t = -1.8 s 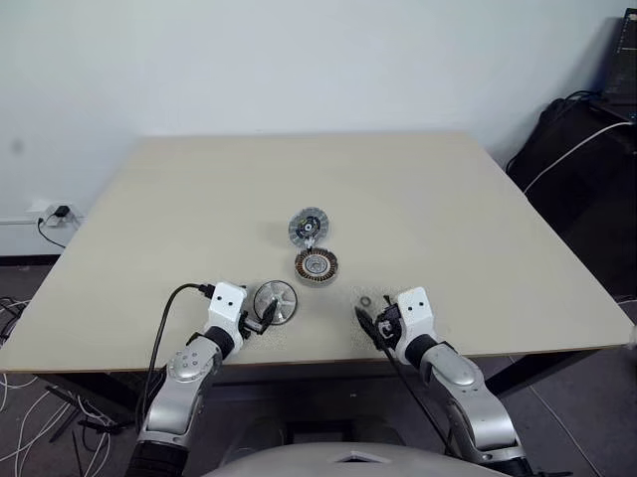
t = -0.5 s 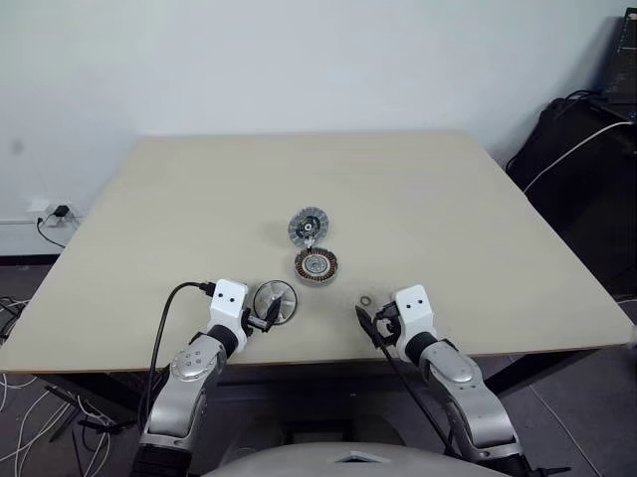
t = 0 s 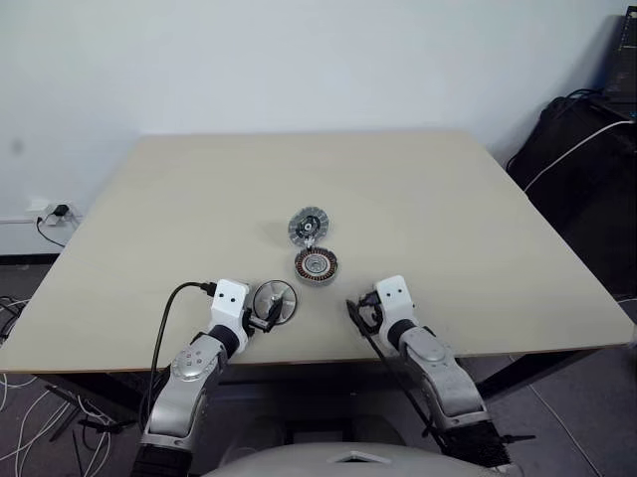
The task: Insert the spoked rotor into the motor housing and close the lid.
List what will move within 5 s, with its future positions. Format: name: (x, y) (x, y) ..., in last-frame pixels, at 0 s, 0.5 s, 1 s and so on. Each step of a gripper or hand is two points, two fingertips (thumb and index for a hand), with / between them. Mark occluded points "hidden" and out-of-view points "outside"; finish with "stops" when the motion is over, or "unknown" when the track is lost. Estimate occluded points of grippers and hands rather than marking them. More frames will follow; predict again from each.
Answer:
right gripper: (347, 300)/(373, 294) (353, 303)/(372, 299) (362, 303)/(369, 300) (329, 280)/(336, 277) (305, 266)/(312, 263) (299, 264)/(306, 261) stops

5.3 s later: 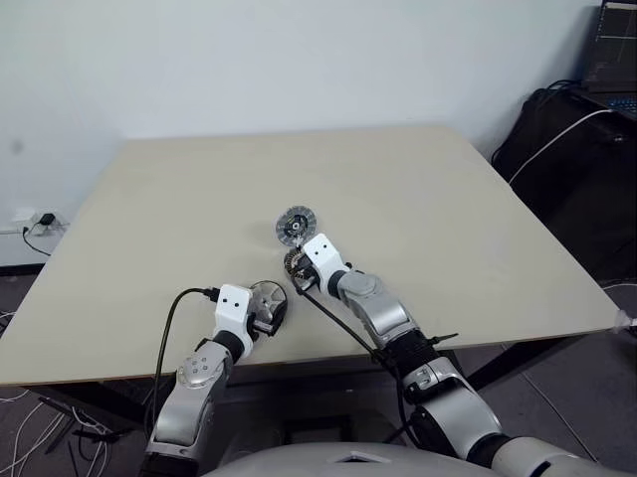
right gripper: (298, 262)/(304, 259) (306, 258)/(312, 255) (315, 260)/(320, 257) (308, 261)/(313, 258) (301, 261)/(306, 258) (297, 260)/(302, 257) (297, 259)/(302, 256) (297, 260)/(302, 257) (297, 260)/(302, 257) (303, 253)/(308, 250) (320, 256)/(324, 253)

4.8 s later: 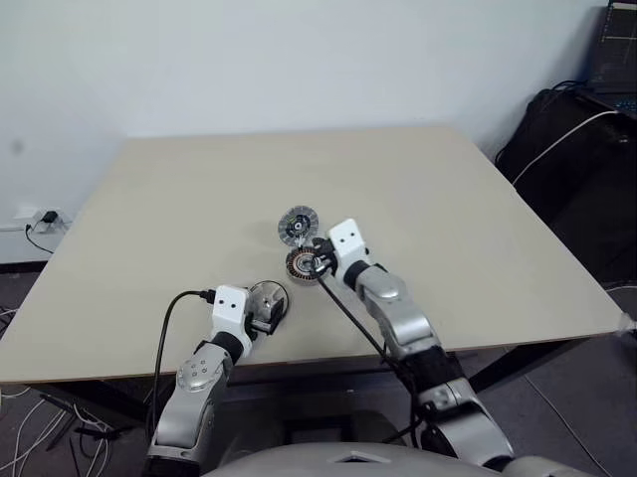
spoked rotor: (268, 302) (268, 302) (271, 300) (275, 297) (277, 294) (286, 276) (302, 257) (309, 250) (321, 249) (318, 254) (315, 260)
left gripper: (252, 297)/(282, 298) (231, 303)/(262, 294) (253, 299)/(273, 295) (275, 294)/(284, 297) (277, 293)/(281, 297) (280, 280)/(284, 284) (294, 258)/(298, 263) (300, 250)/(304, 256) (313, 250)/(317, 256) (311, 251)/(315, 257) (309, 242)/(320, 244)
right gripper: (312, 241)/(317, 238) (331, 278)/(336, 275) (331, 276)/(336, 273) (331, 273)/(336, 271) (333, 273)/(338, 270) (334, 272)/(339, 269) (336, 271)/(341, 268) (339, 271)/(344, 268) stops

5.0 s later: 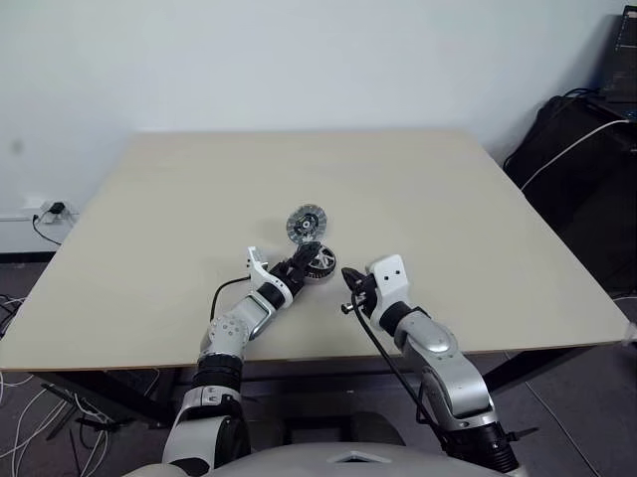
spoked rotor: (315, 260) (314, 261) (314, 261) (312, 261) (312, 261) (312, 261) (312, 262) (313, 262) (316, 264) (322, 264) (336, 271)
round motor housing: (314, 264) (314, 264) (314, 264) (312, 264) (312, 264) (312, 264) (312, 264) (313, 264) (316, 266) (322, 267) (335, 274)
round gray motor lid: (306, 225) (306, 225) (308, 225) (306, 225) (306, 225) (306, 225) (306, 225) (306, 225) (314, 224) (329, 226) (349, 233)
left gripper: (309, 242)/(320, 244) (298, 245)/(308, 249) (293, 278)/(320, 275) (289, 282)/(305, 282) (287, 285)/(294, 288) (291, 286)/(297, 289) (296, 288)/(302, 291) stops
right gripper: (341, 269)/(346, 267) (340, 269)/(345, 267) (337, 267)/(342, 265) (319, 260)/(324, 257) (303, 254)/(311, 250) (307, 265)/(318, 249) (310, 277)/(316, 249) (311, 279)/(315, 249) (314, 280)/(318, 250) (319, 281)/(326, 251) (328, 287)/(341, 259)

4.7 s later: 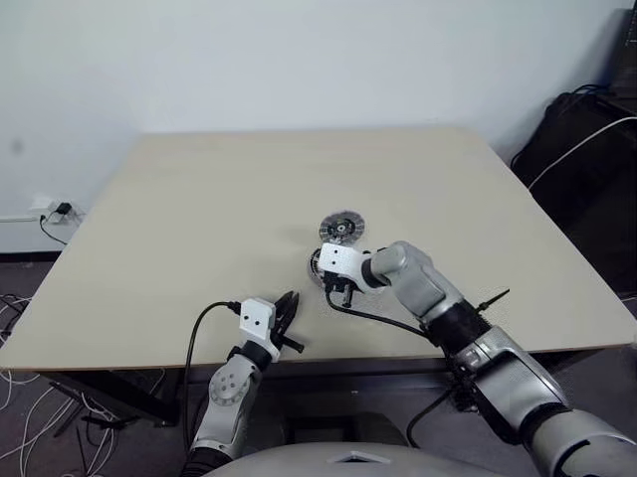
spoked rotor: (330, 266) (340, 275) (347, 281) (346, 281) (345, 281) (347, 281) (349, 284) (349, 285) (337, 285) (327, 284) (330, 285)
round motor housing: (329, 269) (339, 278) (346, 284) (345, 284) (345, 284) (347, 285) (347, 288) (346, 290) (335, 289) stops
round gray motor lid: (341, 228) (354, 237) (364, 245) (363, 245) (362, 245) (376, 257) (386, 270) (392, 282) (377, 276) (366, 272) (367, 273)
right gripper: (324, 283)/(334, 253) (331, 289)/(346, 262) (336, 294)/(355, 269) (339, 296)/(351, 268) (342, 297)/(347, 267) (342, 296)/(349, 267) (339, 295)/(351, 268) (335, 294)/(352, 269) (318, 288)/(336, 267) (298, 275)/(316, 258) (291, 241)/(308, 229)

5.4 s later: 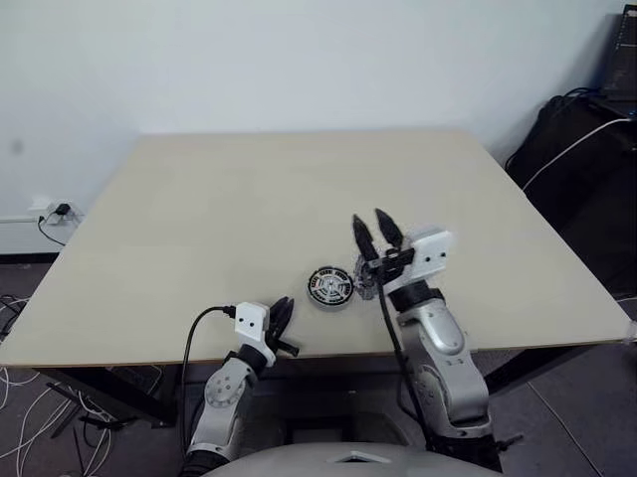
round gray motor lid: (367, 274) (369, 274) (367, 273) (346, 274) (327, 280) (330, 281) (329, 282) (340, 278) (354, 273) stops
right gripper: (354, 214)/(375, 208) (432, 264)/(438, 257) (378, 292)/(384, 287) (348, 275)/(353, 272) (323, 277)/(328, 274) (317, 292)/(322, 288) (326, 258)/(331, 255) (335, 247)/(341, 244) (335, 247)/(341, 244) (366, 257)/(372, 254) (362, 264)/(368, 259)
human hand: outside outside outside outside outside outside (355, 273)/(331, 250) (402, 300)/(363, 271) (468, 312)/(436, 277) outside outside

